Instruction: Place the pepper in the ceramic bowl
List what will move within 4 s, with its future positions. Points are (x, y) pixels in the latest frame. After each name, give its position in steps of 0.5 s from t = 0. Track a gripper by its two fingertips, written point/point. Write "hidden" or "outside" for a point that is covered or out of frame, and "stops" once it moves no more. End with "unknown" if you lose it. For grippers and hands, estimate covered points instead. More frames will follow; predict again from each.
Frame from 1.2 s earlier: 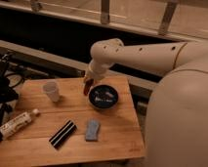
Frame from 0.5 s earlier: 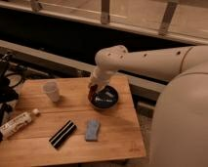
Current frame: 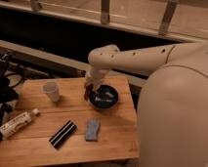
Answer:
dark red pepper: (88, 92) (89, 92) (102, 89) (102, 92) (101, 93) (98, 93) (98, 93) (100, 96) (101, 98)
robot's right gripper: (90, 88)/(91, 89) (90, 88)/(92, 88) (104, 86)/(105, 86) (104, 88)/(105, 89) (102, 90)/(103, 91) (96, 89)/(104, 93) (91, 87)/(108, 94) (89, 88)/(107, 94) (88, 88)/(107, 95)

